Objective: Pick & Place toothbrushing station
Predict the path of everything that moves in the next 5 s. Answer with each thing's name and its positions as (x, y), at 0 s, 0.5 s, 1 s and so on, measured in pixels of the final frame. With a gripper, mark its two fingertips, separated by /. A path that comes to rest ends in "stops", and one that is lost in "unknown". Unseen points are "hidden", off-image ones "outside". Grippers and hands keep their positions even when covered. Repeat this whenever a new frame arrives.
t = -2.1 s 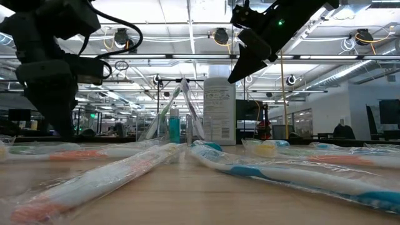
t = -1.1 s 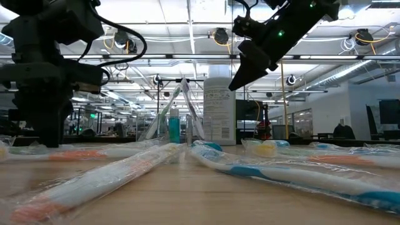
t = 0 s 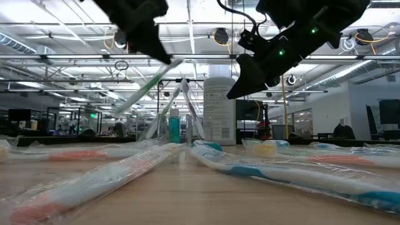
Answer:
wrapped green toothbrush: (148, 87) (176, 67) (201, 83) (197, 114) stops
wrapped orange toothbrush: (3, 141) (3, 141) (3, 141) (3, 141) (3, 141) (3, 141) (3, 141) (3, 141) (2, 142) (7, 140) (33, 127)
robot's left gripper: (172, 62)/(172, 62) (184, 39)/(185, 39) (205, 55)/(205, 55) (200, 87)/(200, 87) (194, 89)/(194, 90) (181, 86)/(184, 91) (111, 69)/(109, 70) outside outside outside (71, 113)/(71, 113)
robot's right gripper: (234, 94)/(237, 93) (229, 86)/(232, 87) stops

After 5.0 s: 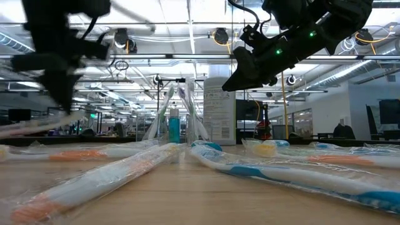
wrapped orange toothbrush: (33, 127) (120, 89) (151, 91) (153, 109) (156, 112) stops
small teal mouthwash bottle: (207, 148) (207, 148) (207, 148) (207, 148) (207, 148) (207, 148) (207, 148) (208, 147) (214, 147) stops
robot's left gripper: (71, 113)/(71, 113) (148, 45)/(148, 45) (155, 61)/(155, 61) (158, 80)/(159, 80) (156, 72)/(161, 75) (161, 63)/(164, 65) (168, 68)/(168, 66) (195, 115)/(188, 119) (204, 137)/(191, 150) (218, 108)/(206, 122) (236, 103)/(241, 104)
robot's right gripper: (229, 86)/(232, 87) (229, 86)/(232, 87) (229, 86)/(232, 87) (229, 87)/(232, 87) (229, 88)/(233, 88) (229, 88)/(233, 88) (227, 93)/(229, 94) (229, 97)/(232, 97) (229, 97)/(232, 98) (230, 98)/(232, 98) (234, 103)/(236, 103)

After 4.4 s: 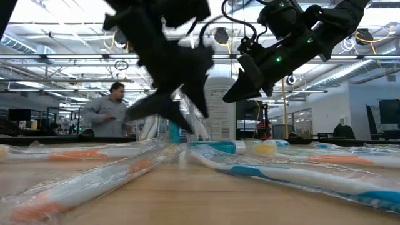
small teal mouthwash bottle: (217, 148) (217, 148) (217, 148) (217, 148) (220, 147) (220, 146) (191, 109) (171, 60) (170, 55) (180, 79) (181, 98)
robot's left gripper: (209, 115)/(195, 131) (236, 102)/(241, 102) (229, 118)/(233, 117) (219, 129)/(222, 129) (220, 142)/(227, 146) (213, 150)/(217, 151) (188, 126)/(189, 126) (171, 46)/(171, 43) (170, 51)/(169, 48) (183, 87)/(184, 85) (181, 102)/(183, 100)
robot's right gripper: (230, 97)/(232, 98) (233, 103)/(236, 103) (234, 104)/(237, 104) (234, 104)/(237, 104) (234, 104)/(237, 104) (234, 103)/(236, 103) (231, 101)/(231, 102) (218, 81)/(218, 82) (207, 50)/(208, 51) (210, 60)/(212, 62) (211, 65)/(212, 66)

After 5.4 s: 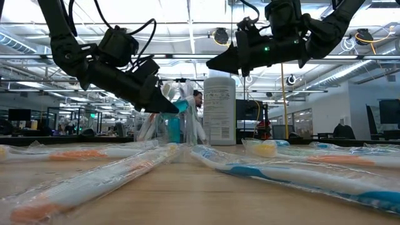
small teal mouthwash bottle: (177, 108) (175, 117) (173, 126) stops
wrapped blue toothbrush: (359, 150) (359, 150) (359, 150) (359, 150) (359, 150) (358, 150) (358, 150) (355, 151) (339, 148) (302, 133) (244, 115)
robot's left gripper: (177, 111)/(179, 110) (175, 114)/(178, 113) (175, 114)/(179, 112) (175, 114)/(178, 113) (171, 92)/(173, 90) (167, 82)/(169, 80) (169, 79)/(170, 76) (166, 86)/(167, 83) stops
robot's right gripper: (211, 64)/(212, 66) (211, 64)/(212, 66) (211, 63)/(212, 65) (211, 63)/(212, 65) (212, 68)/(213, 70) (226, 92)/(228, 93) (325, 121)/(329, 121) (342, 146)/(347, 146) (322, 148)/(323, 148) (272, 102)/(272, 102) (210, 35)/(210, 35)

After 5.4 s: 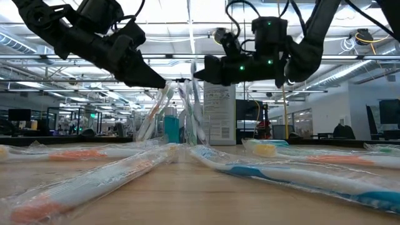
wrapped blue toothbrush: (198, 100) (196, 109) stops
wrapped dark grey toothbrush: (106, 147) (106, 147) (106, 147) (105, 145) (104, 143) (105, 144) (107, 148) (108, 147) (112, 146) (141, 97) (153, 91)
robot's left gripper: (166, 85)/(166, 82) (165, 87)/(165, 83) (164, 87)/(165, 82) (140, 120)/(139, 113) (146, 154)/(148, 153) (148, 146)/(148, 146) (149, 99)/(149, 99) (153, 126)/(153, 125) (162, 145)/(162, 145) (172, 65)/(172, 65) (164, 28)/(164, 28)
robot's right gripper: (200, 77)/(200, 77) (200, 88)/(200, 88) (211, 87)/(213, 87) (215, 58)/(218, 59) (214, 53)/(216, 52) (214, 52)/(216, 52) (214, 53)/(216, 53) (214, 54)/(216, 54) (214, 55)/(216, 55) (215, 56)/(216, 55) (214, 52)/(216, 52)

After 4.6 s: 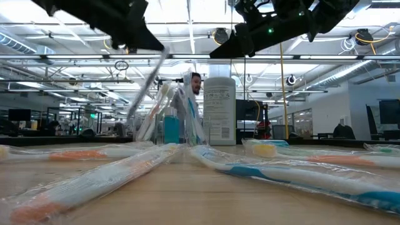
wrapped dark grey toothbrush: (148, 85) (154, 93) (156, 104) (157, 111) stops
robot's left gripper: (165, 48)/(165, 48) (166, 39)/(166, 39) (167, 78)/(168, 78) (163, 63)/(168, 62) (160, 49)/(163, 46) (165, 66)/(164, 62) (158, 74)/(158, 67) (154, 82)/(153, 74) (157, 100)/(157, 93) (158, 99)/(158, 92) (161, 97)/(158, 93)
robot's right gripper: (215, 55)/(216, 55) (213, 50)/(215, 50) (214, 53)/(216, 54) (219, 66)/(221, 66) (243, 95)/(245, 96) (261, 109)/(264, 110) (246, 101)/(248, 101) (250, 104)/(252, 104) (250, 107)/(251, 106) (255, 103)/(252, 104) (253, 110)/(249, 111)

